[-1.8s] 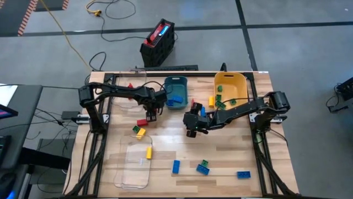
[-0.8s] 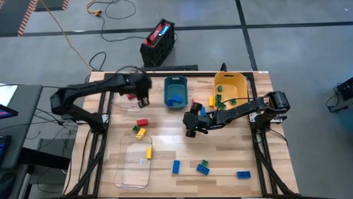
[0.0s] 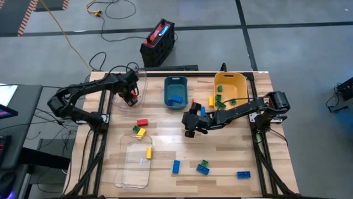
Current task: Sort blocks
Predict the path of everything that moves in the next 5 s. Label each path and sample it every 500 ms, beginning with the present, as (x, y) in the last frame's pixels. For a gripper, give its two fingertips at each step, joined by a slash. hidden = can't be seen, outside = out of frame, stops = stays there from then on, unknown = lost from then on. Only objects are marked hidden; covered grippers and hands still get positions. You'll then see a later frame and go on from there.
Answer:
red triangular block: (192, 103) (192, 103) (192, 103) hidden (197, 107) (198, 108) hidden hidden hidden hidden hidden
robot's left gripper: (126, 93)/(130, 98) (130, 83)/(136, 91) (153, 86)/(157, 96) (157, 92)/(160, 103) (156, 93)/(159, 104) (156, 94)/(159, 104) stops
robot's right gripper: (181, 122)/(184, 113) (183, 122)/(185, 113) (190, 112)/(192, 103) (191, 101)/(196, 95) (192, 103)/(197, 98) (193, 106)/(197, 101) (192, 111)/(195, 105) (195, 111)/(198, 106) (196, 111)/(196, 110) (194, 118)/(194, 117) (198, 125)/(193, 120)

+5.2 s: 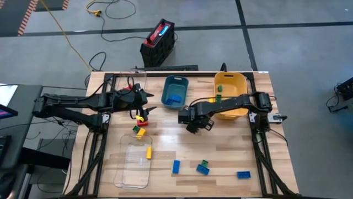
red triangular block: hidden hidden hidden hidden hidden (175, 116) (173, 120) (173, 118) (168, 116) (137, 90) (135, 89)
robot's left gripper: (154, 96)/(157, 106) (154, 96)/(157, 106) (154, 96)/(157, 107) (154, 96)/(157, 107) (154, 99)/(156, 109) (165, 104)/(167, 115) (174, 109)/(176, 120) (176, 114)/(177, 119) (170, 112)/(171, 116) (129, 87)/(133, 89) (128, 91)/(133, 95)
robot's right gripper: (200, 122)/(192, 117) (200, 116)/(191, 112) (198, 116)/(191, 113) (197, 116)/(194, 115) (185, 116)/(182, 113) (175, 117)/(174, 112) (172, 122)/(171, 117) (172, 122)/(171, 117) (176, 123)/(176, 111) (184, 125)/(186, 114) (183, 124)/(184, 113)

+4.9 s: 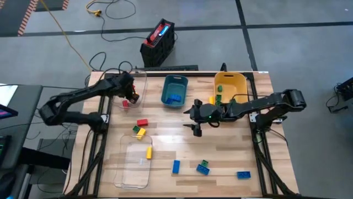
red triangular block: (133, 88) (140, 92) stops
robot's left gripper: (128, 91)/(132, 93) (132, 87)/(138, 94) (149, 104)/(150, 113) (158, 109)/(158, 118) (159, 109)/(159, 118) (159, 109)/(159, 118) (158, 109)/(158, 118) (156, 109)/(156, 118) (155, 109)/(155, 118) (155, 108)/(155, 118) (157, 108)/(158, 117)
robot's right gripper: (183, 125)/(184, 113) (184, 124)/(185, 112) (184, 121)/(185, 110) (199, 133)/(199, 122) (202, 163)/(198, 152) (209, 167)/(202, 157) (210, 163)/(201, 157) (209, 161)/(200, 156) (209, 163)/(202, 160) (209, 163)/(205, 160) (216, 123)/(214, 119)

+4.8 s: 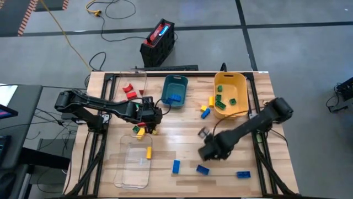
robot's left gripper: (157, 109)/(157, 118) (162, 109)/(163, 118) (177, 105)/(179, 115) (178, 113)/(179, 124) (181, 112)/(181, 123) (175, 102)/(176, 112) (173, 100)/(174, 110) (171, 94)/(173, 103) (172, 93)/(173, 102) (170, 92)/(172, 102) (168, 95)/(170, 104)
robot's right gripper: (211, 145)/(208, 142) (225, 97)/(227, 93) (223, 87)/(226, 85) (219, 95)/(224, 90) (218, 95)/(223, 89) (217, 147)/(216, 138) (226, 173)/(226, 160) (239, 183)/(238, 169) (243, 182)/(243, 168) (242, 177)/(240, 169) (227, 152)/(226, 148)

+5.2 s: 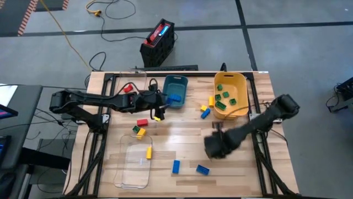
robot's left gripper: (169, 96)/(171, 105) (164, 103)/(166, 113) (151, 101)/(153, 110) (152, 99)/(155, 108) (154, 99)/(157, 109) (154, 99)/(157, 108) (154, 98)/(157, 107) (153, 94)/(157, 103) (153, 92)/(156, 101) (148, 86)/(153, 95) (146, 83)/(151, 92)
robot's right gripper: (214, 141)/(214, 137) (185, 98)/(186, 94) (173, 87)/(174, 83) (174, 93)/(176, 88) (173, 94)/(176, 87) (170, 96)/(173, 87) (175, 118)/(178, 108) (191, 140)/(192, 130) (192, 152)/(192, 141) (191, 161)/(191, 151) (196, 170)/(196, 160)

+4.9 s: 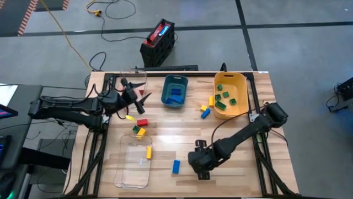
robot's left gripper: (146, 83)/(151, 92) (145, 82)/(150, 91) (139, 80)/(145, 89) (139, 82)/(144, 91) (140, 94)/(143, 104) (141, 95)/(143, 105) (141, 95)/(143, 105) (145, 96)/(147, 106) (149, 98)/(151, 108) stops
robot's right gripper: (195, 168)/(194, 158) (203, 171)/(203, 161) (200, 173)/(198, 163) (198, 151)/(197, 141) (192, 136)/(192, 126) (196, 143)/(197, 134) (198, 143)/(198, 135) (184, 125)/(184, 121) (176, 96)/(177, 92) (176, 97)/(177, 90) (186, 98)/(187, 90)

